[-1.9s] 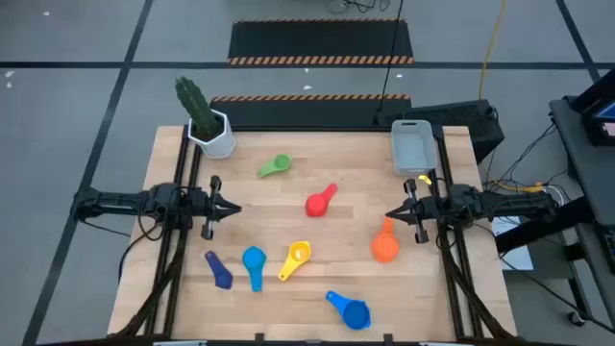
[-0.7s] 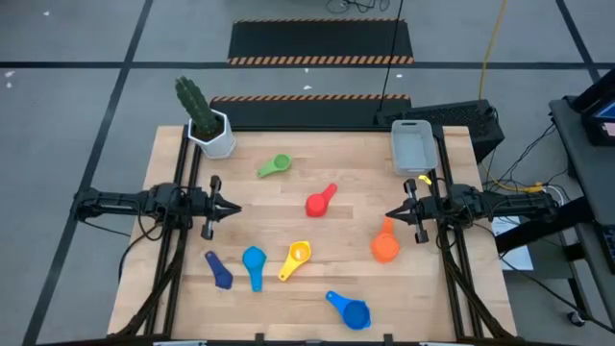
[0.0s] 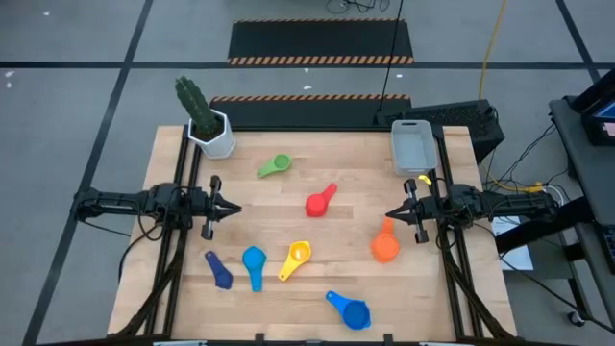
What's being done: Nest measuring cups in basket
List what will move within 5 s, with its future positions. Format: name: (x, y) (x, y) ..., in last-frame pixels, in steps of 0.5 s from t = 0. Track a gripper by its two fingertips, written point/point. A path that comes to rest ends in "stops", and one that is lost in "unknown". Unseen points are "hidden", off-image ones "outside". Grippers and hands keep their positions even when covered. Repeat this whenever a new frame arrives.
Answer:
robot's left gripper: (242, 209)/(242, 211) (242, 209)/(242, 211) (242, 209)/(242, 211) (242, 209)/(242, 211) (242, 209)/(242, 211) (242, 207)/(242, 209) (235, 199)/(234, 201) (236, 186)/(235, 189) (273, 189)/(273, 191) (300, 198)/(299, 201) (305, 203)/(305, 205)
robot's right gripper: (386, 217)/(386, 217) (386, 217)/(386, 217) (386, 217)/(386, 217) (386, 217)/(386, 217) (386, 217)/(386, 217) (386, 217)/(386, 217) (386, 216)/(386, 216) (387, 211)/(387, 211) (386, 200)/(386, 199) (386, 195)/(386, 188) (372, 211)/(374, 203)

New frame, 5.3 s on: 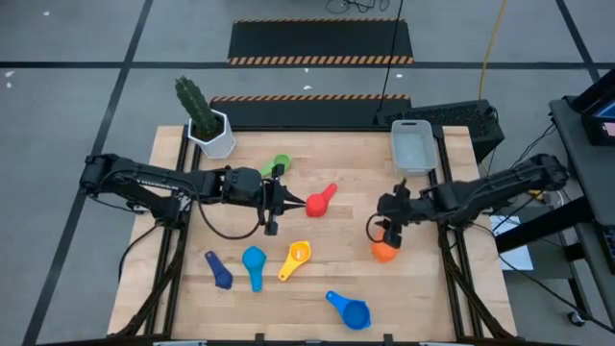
orange measuring cup: (385, 242) (385, 242) (385, 242) (363, 238) (356, 237) stops
robot's left gripper: (305, 203)/(305, 205) (305, 210)/(304, 212) (305, 219)/(304, 221) (306, 219)/(305, 221) (313, 216)/(312, 222) (337, 231)/(334, 244) (338, 252)/(334, 264) (339, 259)/(334, 271) (352, 276)/(347, 288) (353, 262)/(350, 273) (341, 245)/(339, 256)
robot's right gripper: (376, 224)/(378, 216) (400, 231)/(404, 224) (405, 240)/(409, 234) (370, 247)/(373, 240) (372, 246)/(374, 239) (374, 221)/(378, 215) (376, 225)/(380, 219) (376, 221)/(383, 213) (371, 220)/(380, 210) (364, 218)/(372, 208) (362, 225)/(369, 217)

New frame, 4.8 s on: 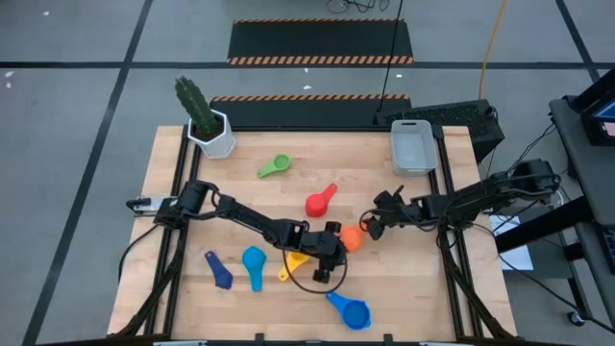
orange measuring cup: (354, 235) (357, 232) (357, 234) (357, 234) (357, 234) (356, 235) (354, 235) (350, 229) (343, 210) (344, 192) (360, 166)
robot's left gripper: (346, 252)/(344, 263) (339, 239)/(337, 250) (339, 243)/(337, 253) (338, 247)/(336, 258) (339, 245)/(337, 256) (339, 244)/(337, 255) (335, 247)/(332, 258) (310, 232)/(309, 244) (295, 226)/(297, 237) (302, 233)/(303, 245) (307, 231)/(308, 243)
robot's right gripper: (363, 222)/(371, 214) (362, 229)/(369, 221) (372, 230)/(380, 224) (381, 238)/(389, 231) (379, 237)/(386, 230) (380, 236)/(383, 233) (381, 233)/(381, 233) (371, 226)/(371, 226) (365, 205)/(365, 205) (368, 190)/(368, 190) (388, 171)/(388, 171)

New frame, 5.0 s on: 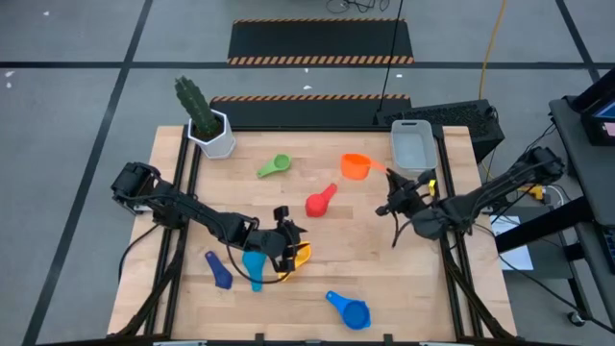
orange measuring cup: (360, 166) (350, 183) (355, 177) (356, 163) (357, 150) (330, 136) (316, 137) (363, 115) (359, 129) (342, 152) (326, 175)
robot's left gripper: (307, 231)/(308, 243) (311, 231)/(312, 243) (309, 228)/(311, 240) (313, 228)/(314, 240) (316, 212)/(317, 224) (293, 152)/(298, 164) (283, 146)/(288, 157) (277, 141)/(282, 152) (281, 140)/(287, 151) (296, 152)/(299, 164) (299, 170)/(299, 183)
robot's right gripper: (388, 171)/(388, 171) (376, 182)/(376, 182) (376, 181)/(376, 181) (376, 176)/(376, 176) (378, 155)/(378, 155) (353, 145)/(353, 145) (342, 146)/(342, 146) (376, 122)/(376, 122) (394, 138)/(394, 138) (360, 166)/(360, 166) (352, 175)/(352, 175)

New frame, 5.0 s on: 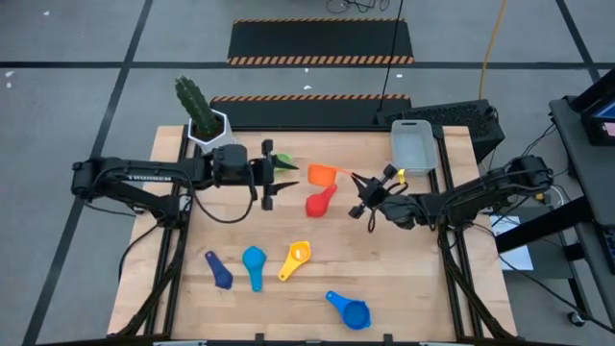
robot's left gripper: (299, 170)/(299, 183) (307, 170)/(307, 183) (307, 172)/(307, 182) (305, 174)/(305, 178) (304, 166)/(305, 175) (301, 166)/(302, 176) (304, 167)/(304, 176) (306, 170)/(306, 179) (306, 175)/(306, 175) (306, 175)/(306, 175) (315, 171)/(315, 171)
robot's right gripper: (352, 175)/(352, 175) (352, 178)/(352, 178) (351, 178)/(351, 178) (350, 179)/(350, 179) (350, 179)/(350, 179) (352, 177)/(352, 177) (351, 179)/(351, 179) (351, 178)/(351, 178) (352, 178)/(352, 178) (356, 185)/(363, 177) (365, 190)/(376, 179)

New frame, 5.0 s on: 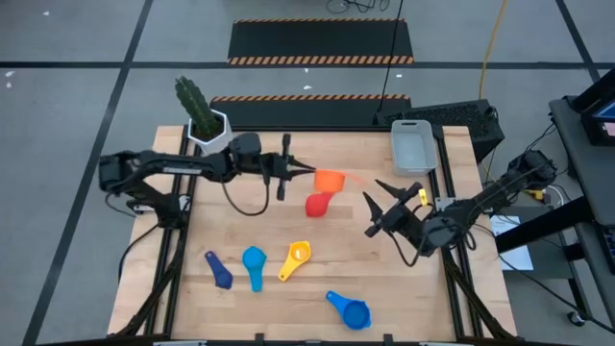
orange measuring cup: (333, 180) (338, 182) (337, 183) (337, 184) (340, 182) (347, 174) (361, 157) (383, 140) (401, 137) (412, 138) (414, 138)
robot's left gripper: (315, 171)/(315, 171) (322, 172)/(322, 172) (321, 173)/(321, 173) (321, 174)/(321, 174) (321, 174)/(321, 175) (321, 150)/(322, 157) (307, 137)/(311, 151) (305, 146)/(309, 159) stops
robot's right gripper: (365, 190)/(376, 179) (360, 190)/(369, 181) (357, 187)/(363, 181) (358, 186)/(361, 182) (359, 185)/(361, 184) (362, 183)/(362, 183) (379, 161)/(379, 161) (395, 143)/(395, 143) (410, 138)/(410, 138) (418, 136)/(418, 136) (419, 137)/(419, 137)

